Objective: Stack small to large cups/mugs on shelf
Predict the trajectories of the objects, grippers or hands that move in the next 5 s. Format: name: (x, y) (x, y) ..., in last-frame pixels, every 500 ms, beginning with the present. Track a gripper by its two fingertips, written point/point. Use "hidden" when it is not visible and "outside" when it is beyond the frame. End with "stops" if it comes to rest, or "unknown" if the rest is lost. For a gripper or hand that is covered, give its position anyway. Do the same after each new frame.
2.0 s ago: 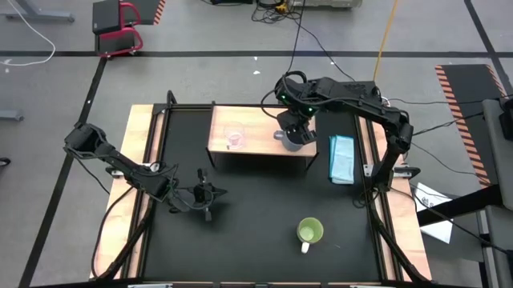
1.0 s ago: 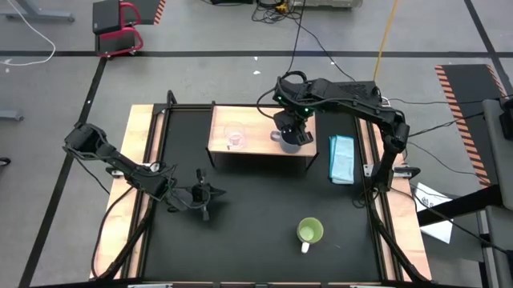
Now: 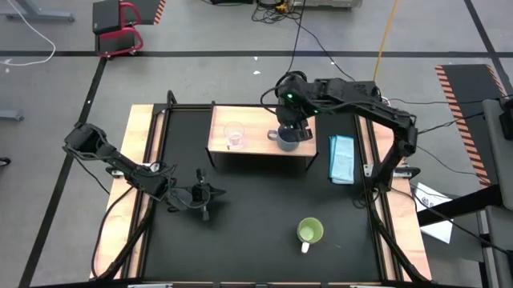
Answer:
left gripper: (226, 190)/(226, 192) (226, 191)/(226, 192) (226, 191)/(226, 193) (228, 190)/(228, 191) (232, 180)/(232, 182) (244, 163)/(244, 164) (246, 131)/(246, 132) (251, 112)/(251, 114) (266, 100)/(266, 101) (286, 94)/(286, 96) (287, 98)/(287, 100)
right gripper: (287, 130)/(295, 128) (296, 147)/(301, 147) (306, 164)/(308, 165) (312, 177)/(312, 179) (315, 181)/(315, 182) stops

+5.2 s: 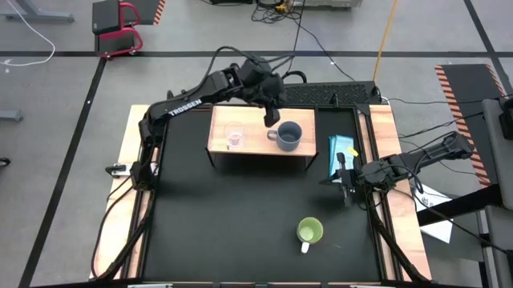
left gripper: (286, 101)/(286, 103) (281, 115)/(280, 118) (279, 118)/(277, 123) (277, 121)/(274, 129) (275, 124)/(272, 134) (275, 127)/(272, 136) (276, 130)/(273, 138) (276, 131)/(274, 138) (277, 132)/(276, 137) (278, 132)/(277, 135) (282, 132)/(282, 135)

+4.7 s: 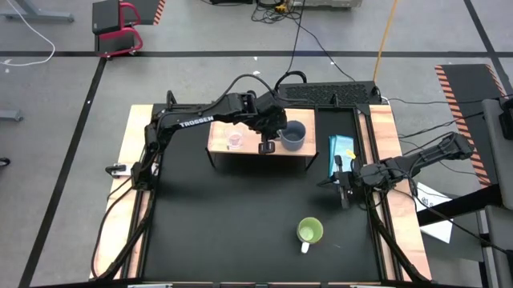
blue-gray mug: (291, 135) (296, 133) (284, 107) (269, 118) (271, 132) (272, 141) (270, 141) (267, 140) (263, 138) stops
left gripper: (279, 132)/(278, 135) (285, 132)/(284, 135) (271, 110)/(273, 113) (259, 122)/(261, 125) (262, 137)/(264, 139) (264, 147)/(266, 150) (263, 149)/(265, 151) (260, 148)/(262, 150) (256, 147)/(259, 149) stops

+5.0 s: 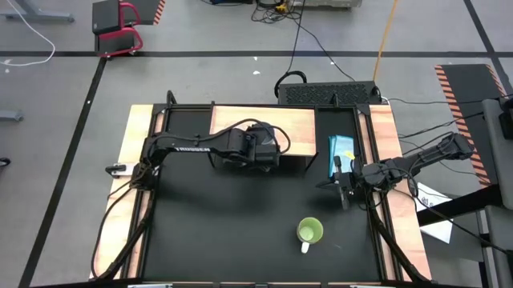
blue-gray mug: (261, 137) (264, 138) (265, 139) (266, 139) (266, 139) (267, 140) (269, 140) (270, 139) stops

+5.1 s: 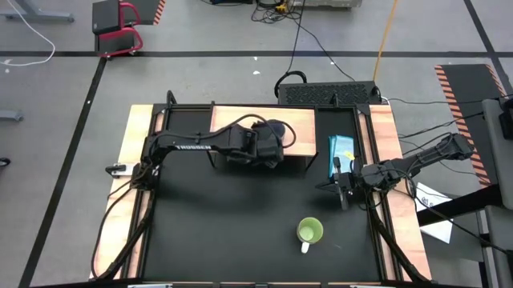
left gripper: (262, 143)/(265, 146) (262, 144)/(265, 146) (261, 144)/(265, 146) (259, 143)/(266, 148) (256, 141)/(269, 150) (254, 140)/(270, 150) (251, 141)/(267, 152) (240, 138)/(253, 150) (225, 138)/(236, 152) (215, 142)/(223, 154) (205, 147)/(209, 156)

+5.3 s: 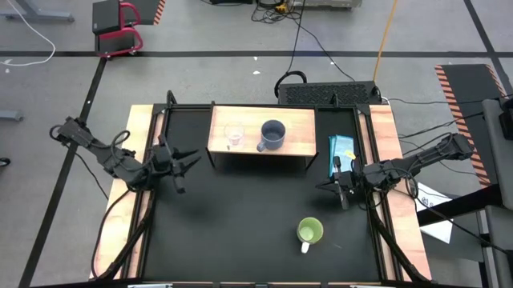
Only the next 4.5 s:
left gripper: (199, 150)/(201, 157) (201, 171)/(203, 179) (205, 172)/(204, 180) (205, 177)/(204, 185) (206, 173)/(206, 180) stops
right gripper: (314, 186)/(314, 187) (314, 186)/(314, 187) (315, 185)/(315, 186) (315, 185)/(315, 186) (315, 185)/(315, 186) (317, 188)/(317, 190) (319, 190)/(321, 196) (319, 193)/(325, 203) (316, 202)/(325, 215) (313, 208)/(325, 223)

